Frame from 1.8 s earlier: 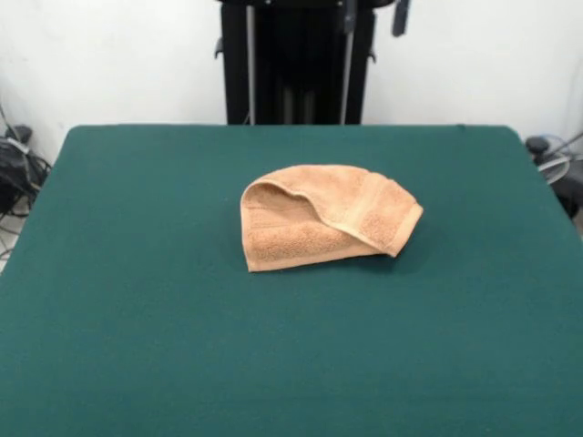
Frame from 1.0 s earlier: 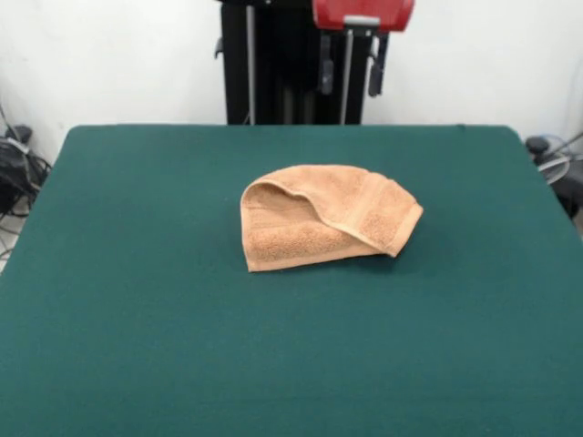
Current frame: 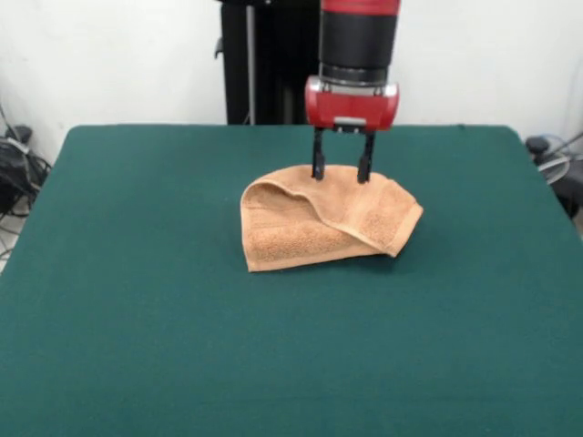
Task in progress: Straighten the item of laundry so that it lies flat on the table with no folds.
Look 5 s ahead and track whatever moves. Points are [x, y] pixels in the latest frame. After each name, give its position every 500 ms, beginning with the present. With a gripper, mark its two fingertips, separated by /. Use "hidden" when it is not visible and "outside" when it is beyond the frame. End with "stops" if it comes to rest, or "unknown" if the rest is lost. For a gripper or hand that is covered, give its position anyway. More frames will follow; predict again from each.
red robot gripper: [318, 178]/[363, 182] [311, 195]/[354, 199] [306, 210]/[349, 214] [305, 210]/[348, 214] [298, 215]/[344, 218] [295, 265]/[343, 269] [321, 255]/[369, 255] [364, 243]/[411, 243] [435, 229]/[483, 233] [464, 214]/[513, 225] [424, 191]/[466, 213]

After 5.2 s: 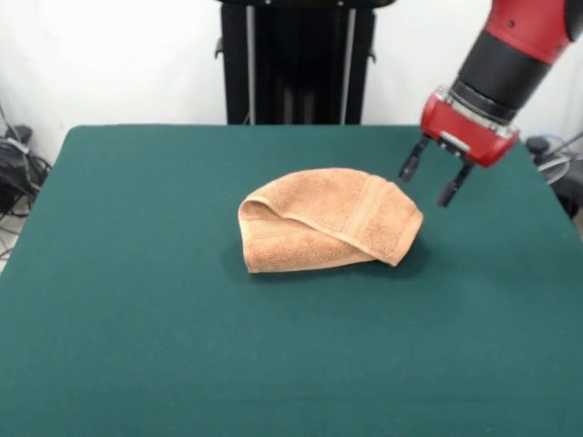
red robot gripper: [404, 179]/[443, 206] [372, 159]/[407, 188] [354, 159]/[387, 189] [355, 162]/[387, 192] [358, 166]/[390, 196] [363, 182]/[398, 210] [369, 208]/[406, 235] [381, 240]/[421, 265] [389, 245]/[430, 268] [401, 244]/[442, 266] [409, 239]/[452, 260]

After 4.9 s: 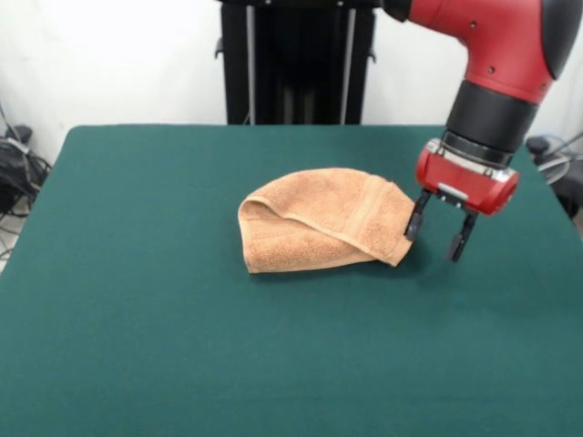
red robot gripper: [409, 239]/[452, 260] [409, 239]/[452, 260] [397, 236]/[438, 258] [380, 233]/[420, 255] [367, 231]/[408, 253] [360, 231]/[400, 253] [351, 233]/[390, 255] [347, 235]/[385, 257] [361, 242]/[372, 249] [362, 241]/[373, 248] [367, 195]/[380, 202]

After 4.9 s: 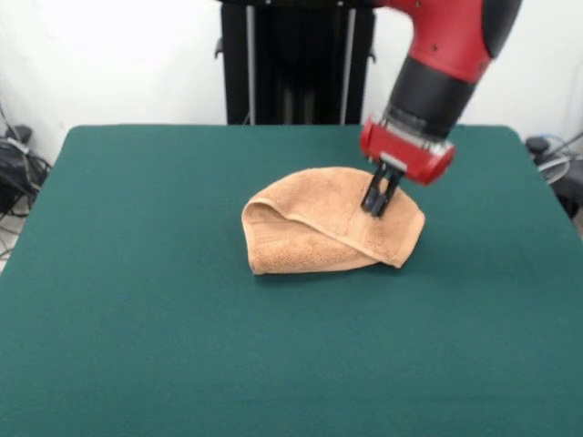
red robot gripper: [365, 210]/[376, 217] [376, 134]/[393, 144] [375, 75]/[413, 96] [366, 93]/[405, 113] [360, 115]/[400, 135] [362, 148]/[401, 167] [366, 179]/[405, 196] [367, 191]/[406, 208] [368, 198]/[406, 213] [367, 207]/[401, 222] [376, 217]/[390, 223]

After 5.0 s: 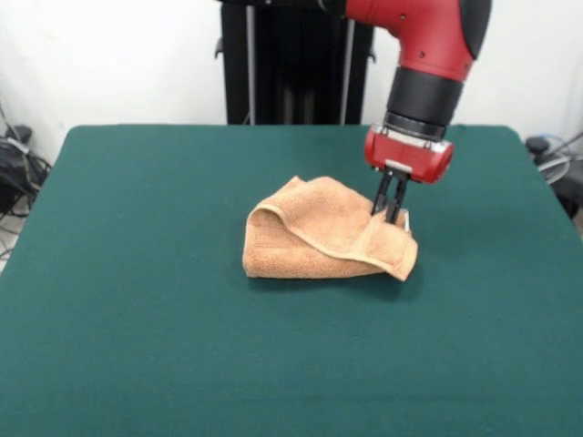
orange towel: [324, 232] [311, 234] [318, 219] [324, 209] [327, 205] [332, 201] [344, 184] [356, 174] [375, 147] [391, 103] [387, 142]
red robot gripper: [376, 217]/[390, 223] [363, 215]/[376, 222] [364, 184]/[378, 192] [367, 164]/[382, 172] [371, 156]/[385, 164] [373, 148]/[388, 157] [378, 124]/[393, 132] [382, 109]/[396, 118] [389, 76]/[403, 85] [402, 22]/[416, 32] outside

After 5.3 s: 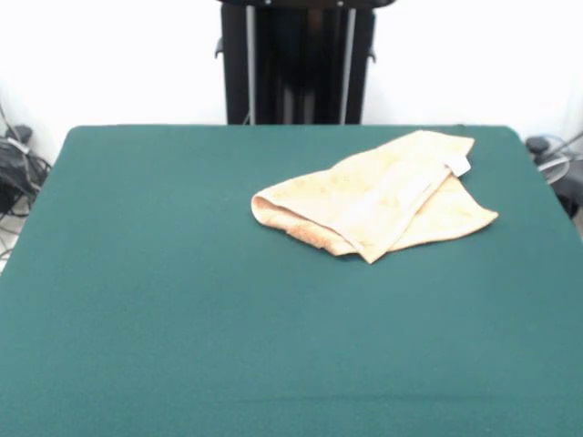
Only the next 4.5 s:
red robot gripper: outside outside [410, 24]/[458, 38] [408, 89]/[457, 101] [411, 109]/[456, 122] [425, 112]/[469, 125] [437, 119]/[481, 130] [449, 128]/[491, 136] [449, 143]/[490, 150] [444, 153]/[485, 161]

